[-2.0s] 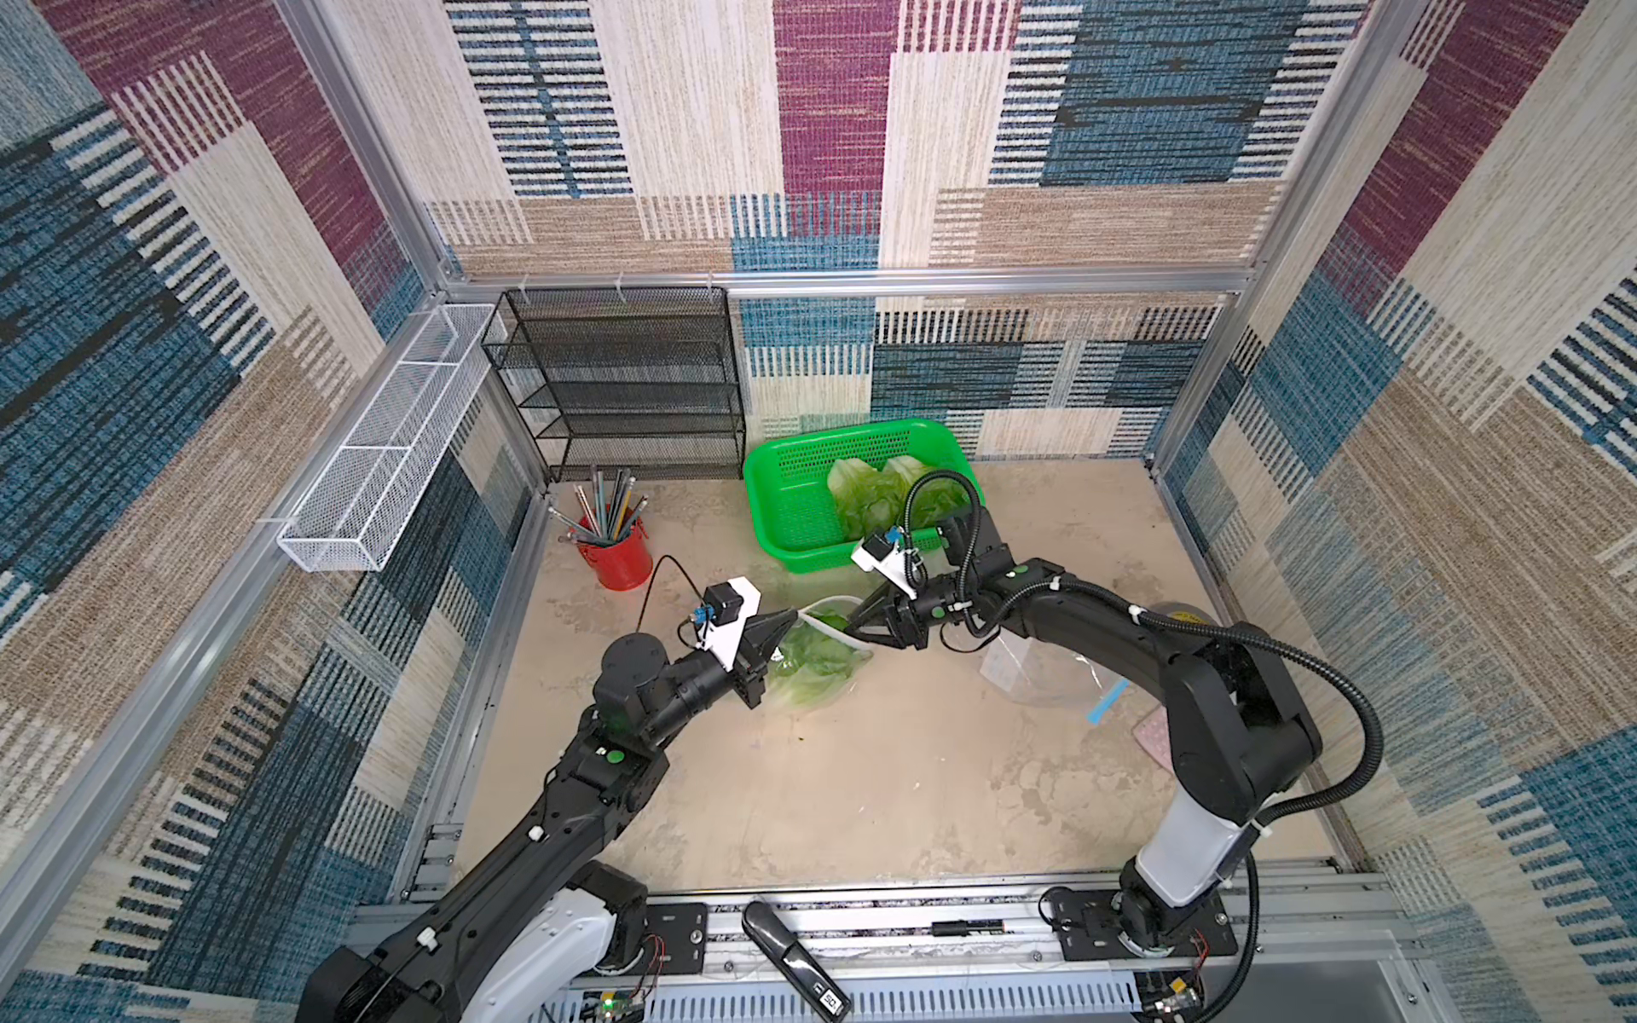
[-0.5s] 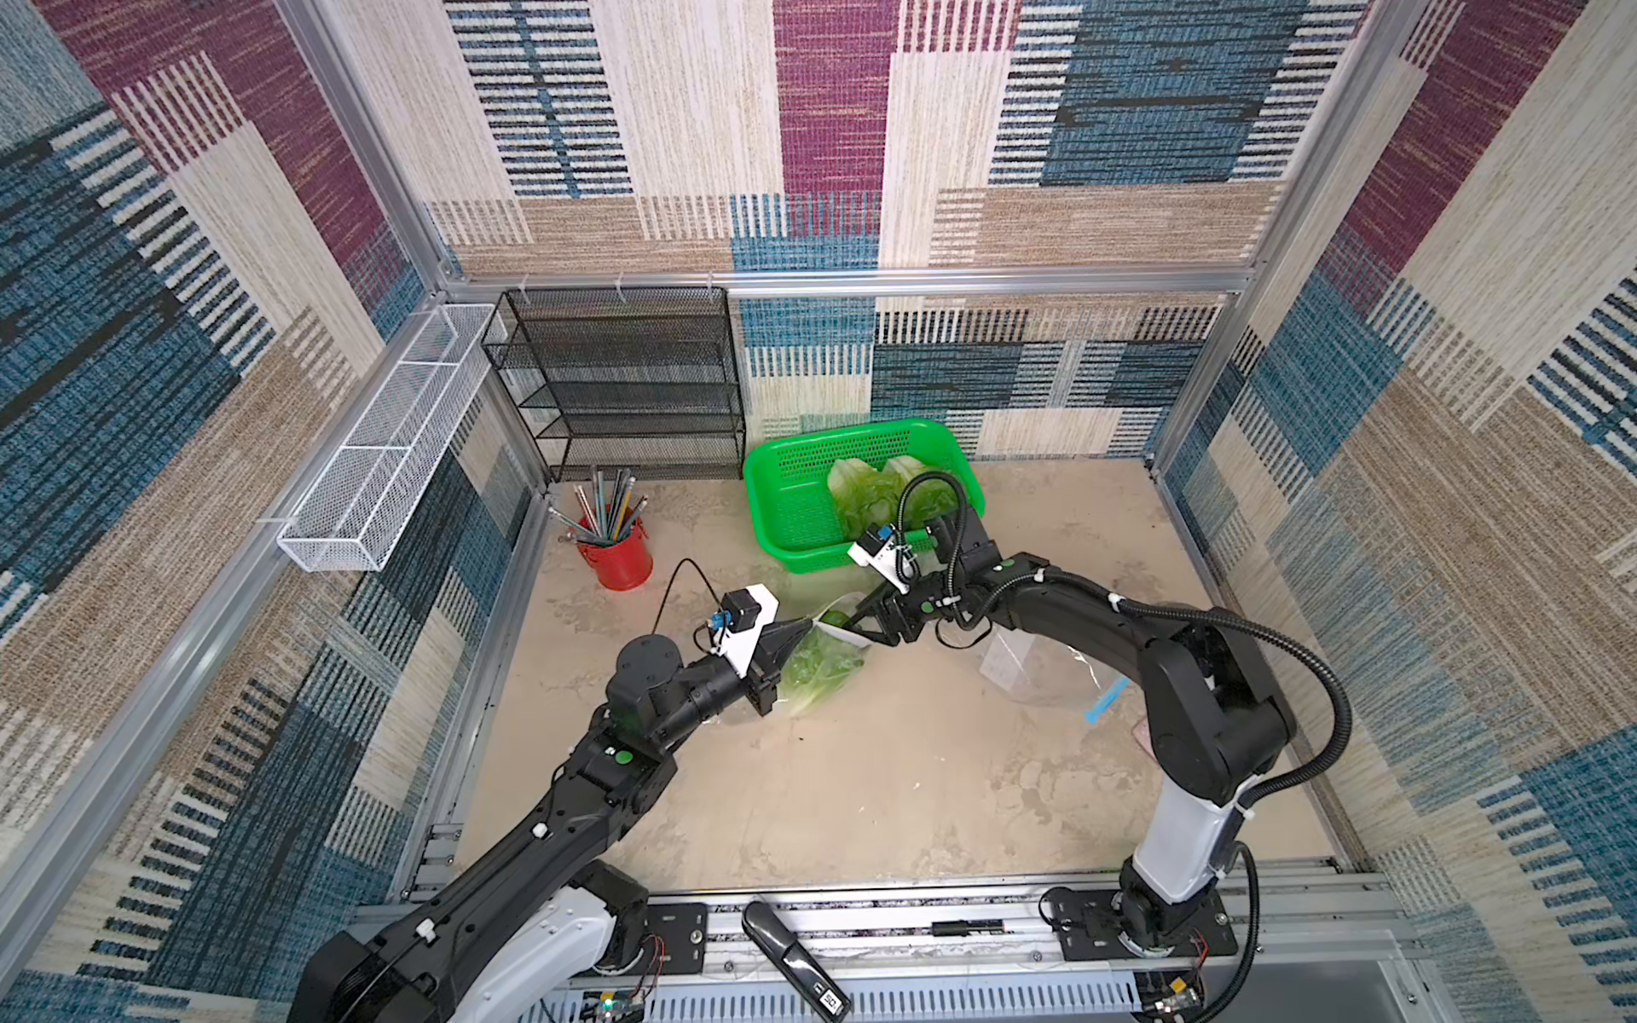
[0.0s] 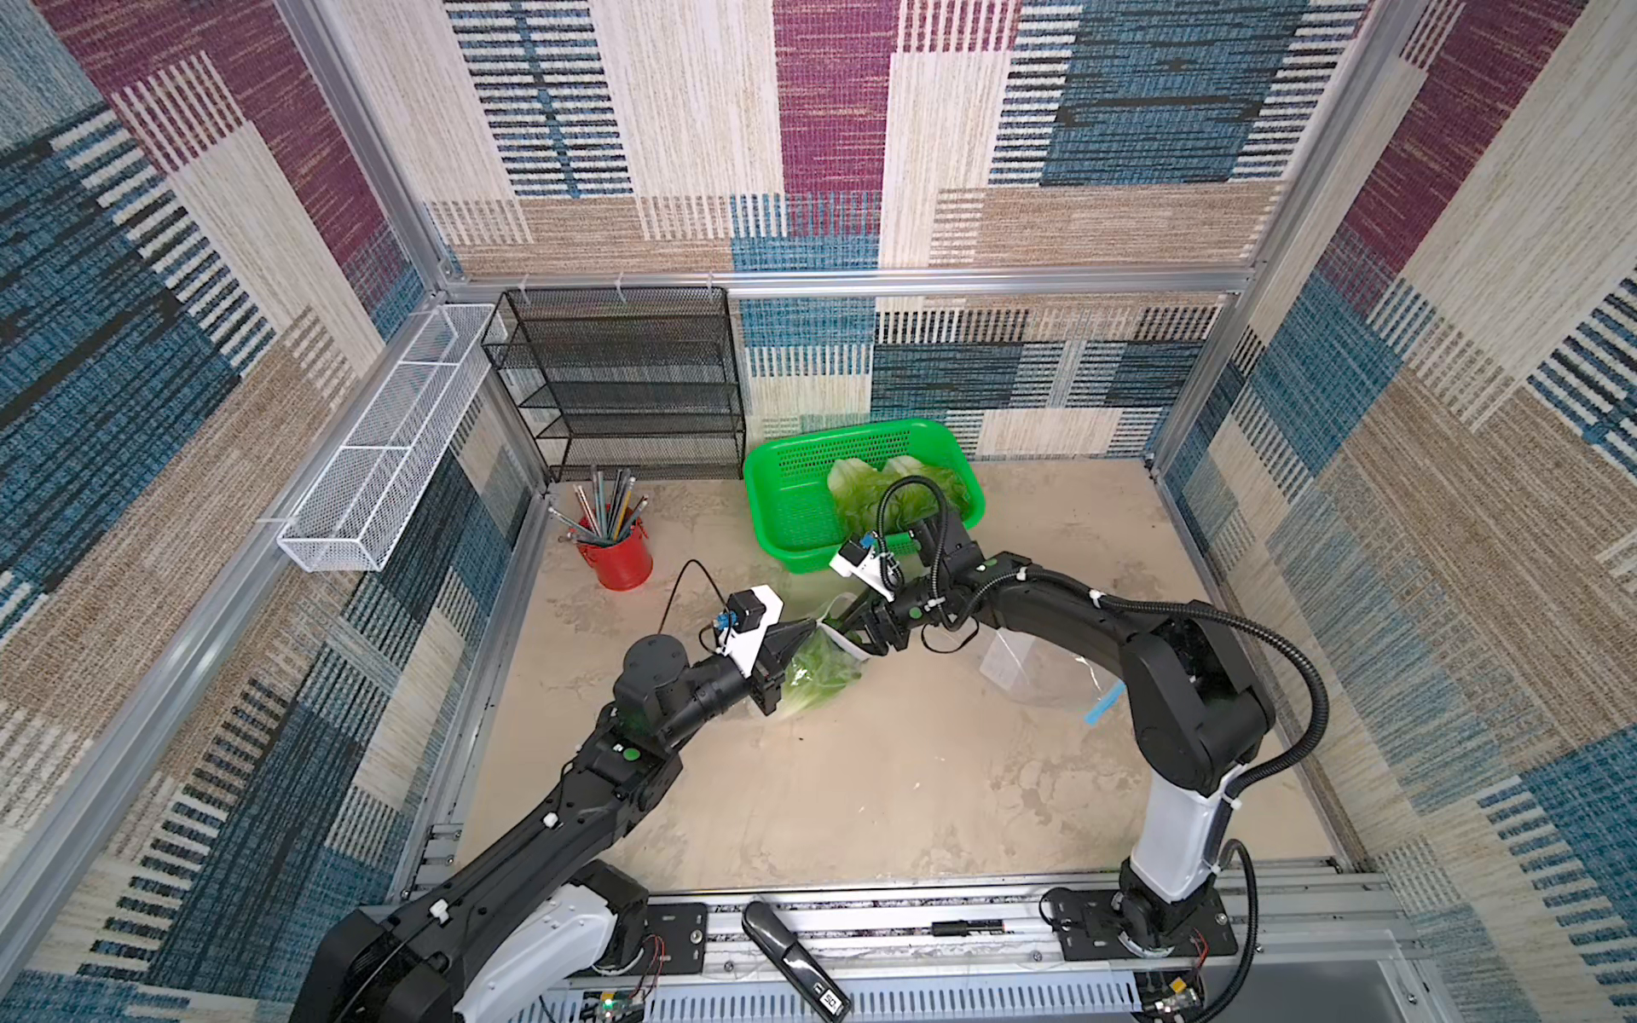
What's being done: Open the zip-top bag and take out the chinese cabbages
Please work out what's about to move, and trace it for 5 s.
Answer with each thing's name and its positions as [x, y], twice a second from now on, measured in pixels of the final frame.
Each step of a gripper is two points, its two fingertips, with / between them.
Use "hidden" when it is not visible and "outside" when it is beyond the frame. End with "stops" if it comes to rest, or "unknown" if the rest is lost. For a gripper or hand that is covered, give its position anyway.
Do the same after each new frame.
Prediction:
clear zip-top bag with pink dots: [818, 657] [816, 660] [824, 662] [817, 656] [807, 658] [804, 662] [806, 662] [805, 662] [797, 661] [781, 664] [780, 667]
robot's left gripper: [813, 623]/[815, 624] [812, 621]/[813, 623] [770, 600]/[816, 639] [700, 636]/[762, 644] [669, 663]/[733, 655] [707, 695]/[740, 670] [742, 696]/[754, 681] [751, 681]/[752, 680] [731, 673]/[732, 672] [711, 665]/[712, 665] [703, 660]/[705, 659]
robot's right gripper: [830, 643]/[837, 626] [831, 652]/[834, 645] [834, 644]/[835, 643] [837, 634]/[838, 633] [838, 630]/[839, 628] [842, 634]/[844, 632] [844, 633]/[845, 631] [845, 635]/[847, 633] [853, 631]/[854, 629] stops

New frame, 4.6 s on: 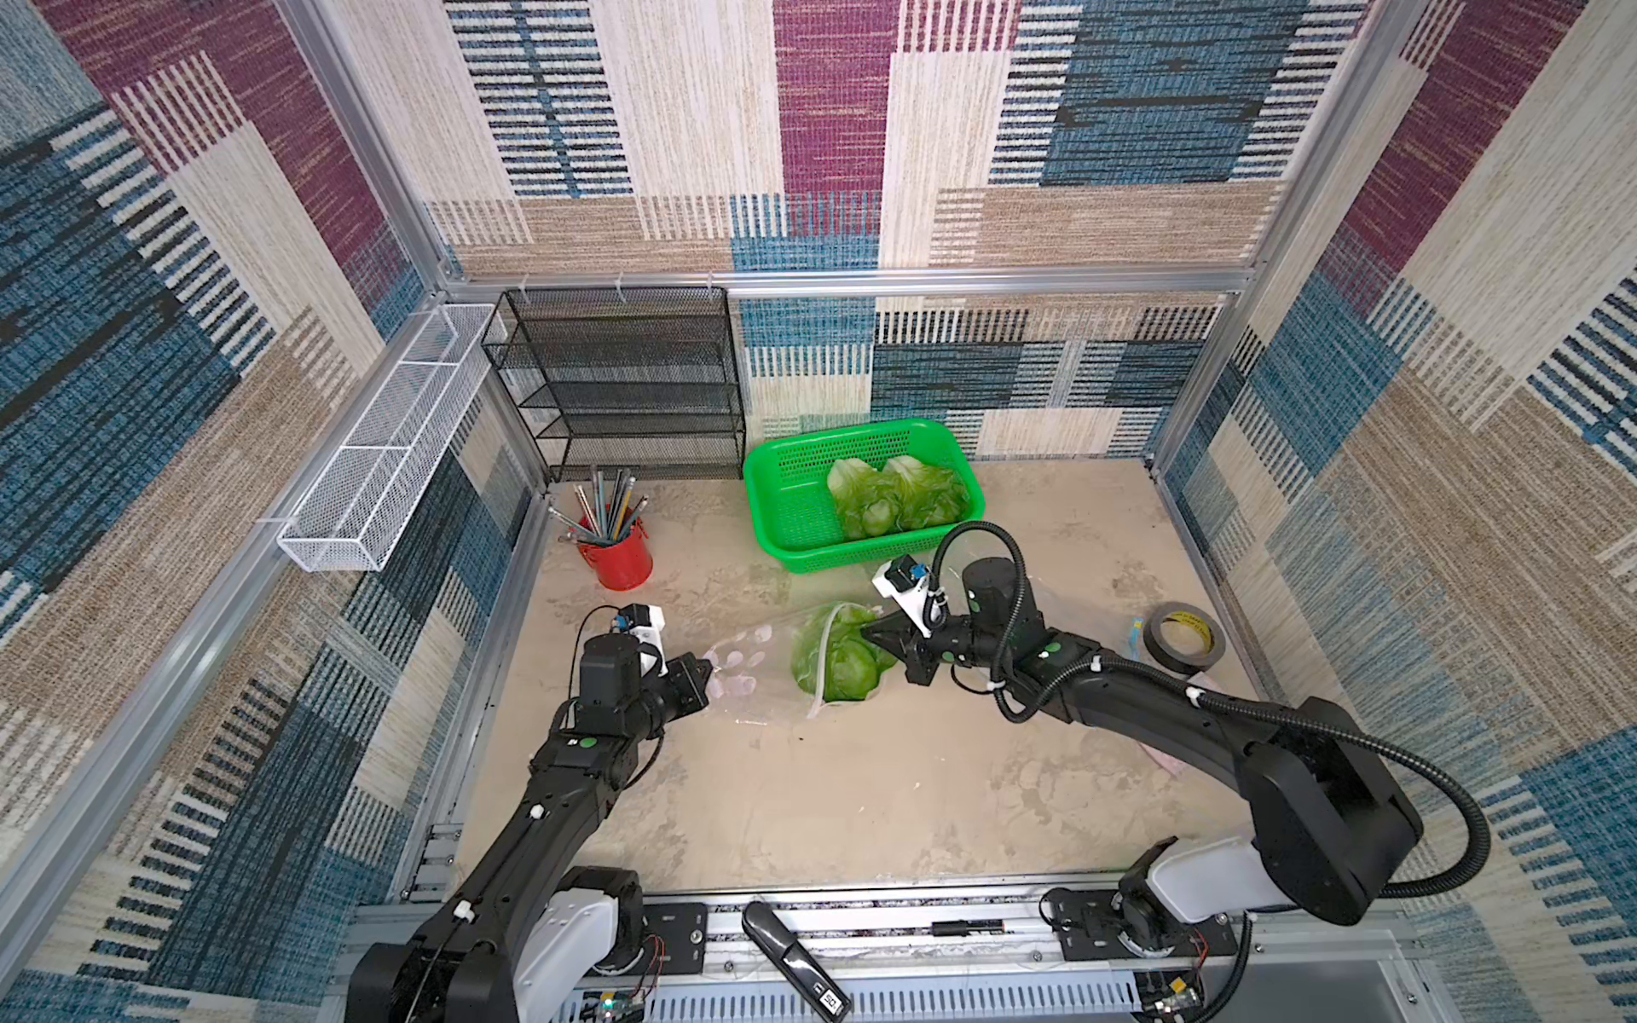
chinese cabbage: [842, 652] [843, 661] [844, 669] [832, 688] [822, 698] [820, 698] [817, 698] [810, 695] stops
robot's right gripper: [863, 631]/[864, 630] [862, 635]/[863, 634] [863, 642]/[864, 641] [860, 653]/[874, 627] [883, 686]/[899, 662] [862, 742]/[887, 710] [844, 722]/[875, 693] [822, 736]/[849, 705] [833, 709]/[842, 701] stops

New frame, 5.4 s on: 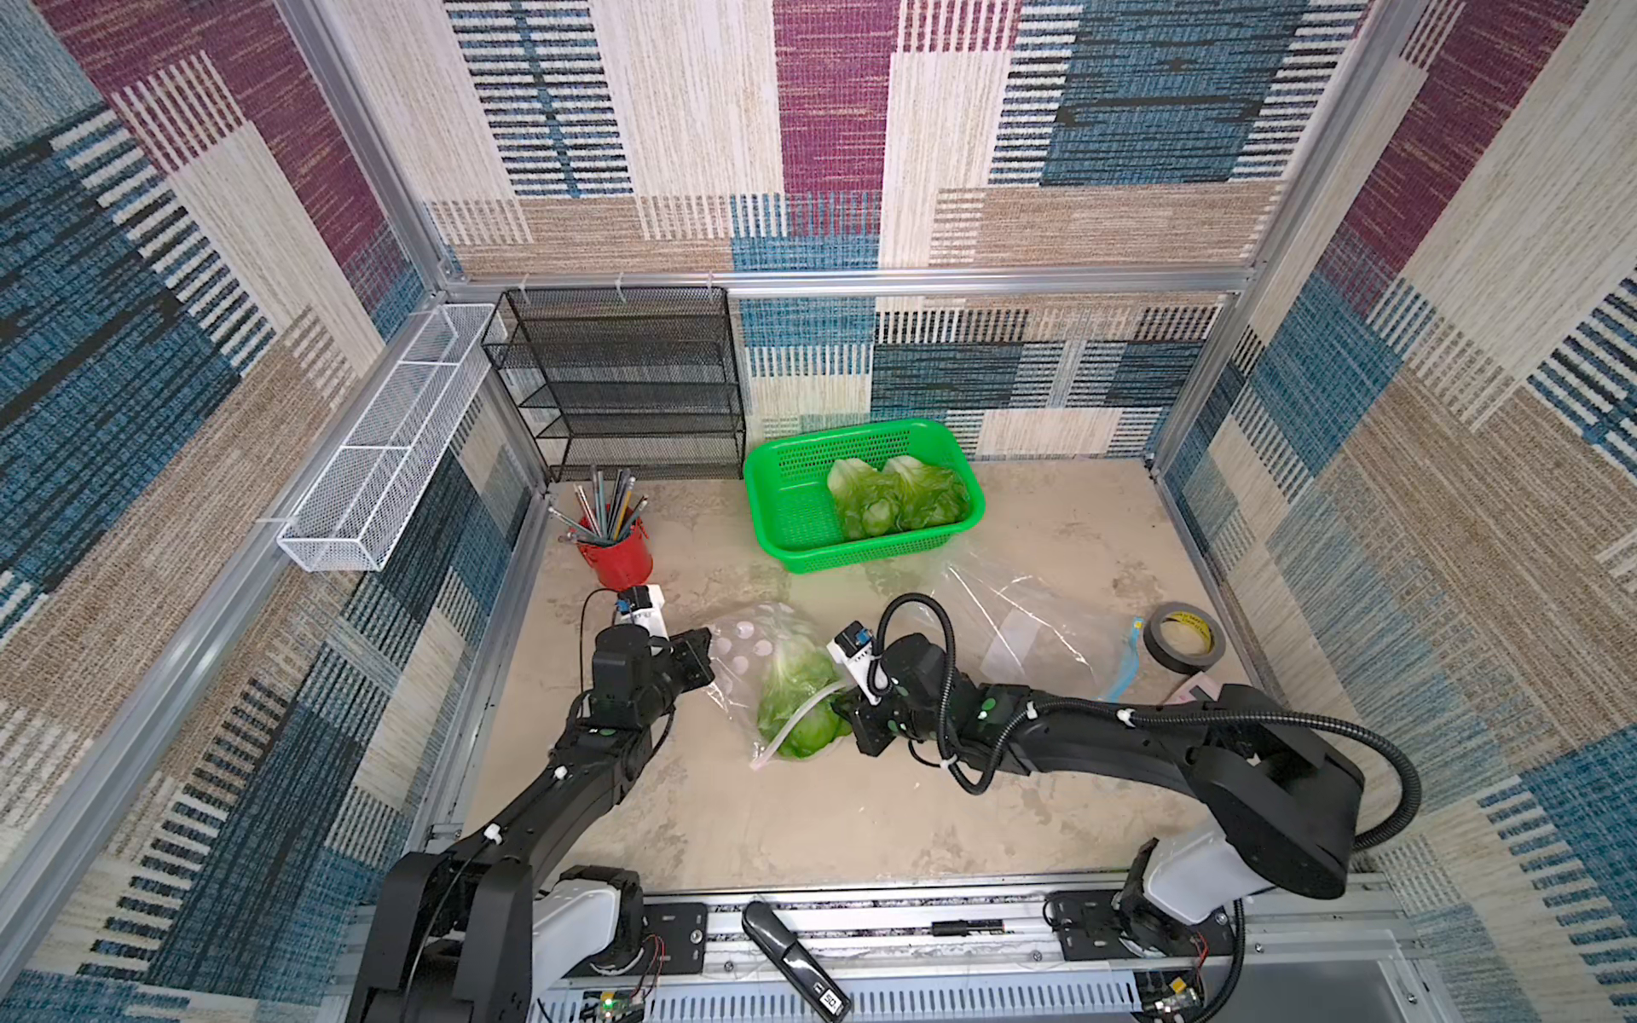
robot's right gripper: [833, 707]/[835, 706] [832, 705]/[843, 696] [841, 727]/[865, 709] [837, 737]/[849, 733] [833, 737]/[843, 737] [826, 728]/[837, 731] [811, 719]/[822, 724] [808, 716]/[817, 721] [793, 698]/[800, 702] [809, 691]/[809, 691] [833, 698]/[834, 698]

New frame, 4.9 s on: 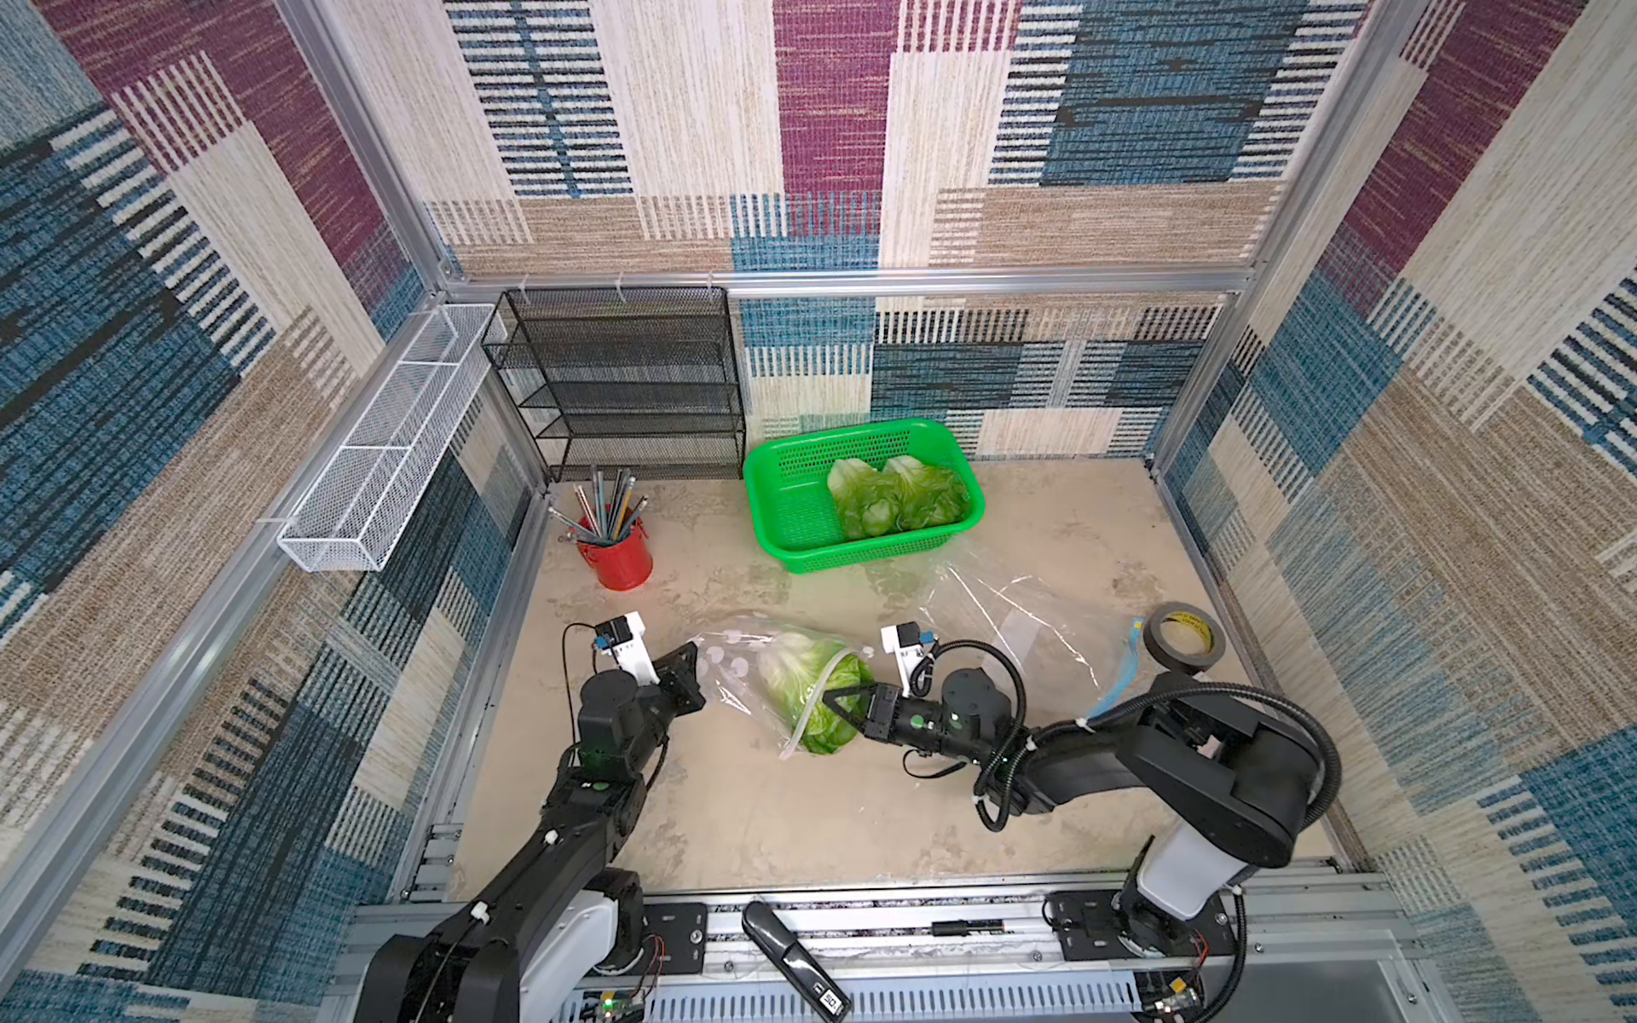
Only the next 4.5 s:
clear zip-top bag with pink dots: [773, 678] [761, 644] [769, 661] [782, 650] stops
chinese cabbage: [816, 693] [866, 652] [886, 542] [811, 458] [803, 496] stops
robot's left gripper: [691, 647]/[692, 646] [681, 641]/[683, 640] [674, 645]/[675, 644] [686, 631]/[688, 630] [641, 623]/[699, 599] [590, 645]/[654, 613] [595, 643]/[662, 628] [609, 612]/[665, 605] stops
robot's right gripper: [826, 697]/[826, 697] [873, 672]/[873, 672] [891, 564]/[892, 563] [801, 461]/[803, 461] [778, 486]/[809, 487] [861, 498]/[916, 488] [1026, 601]/[1093, 594] [1055, 589]/[1120, 588] stops

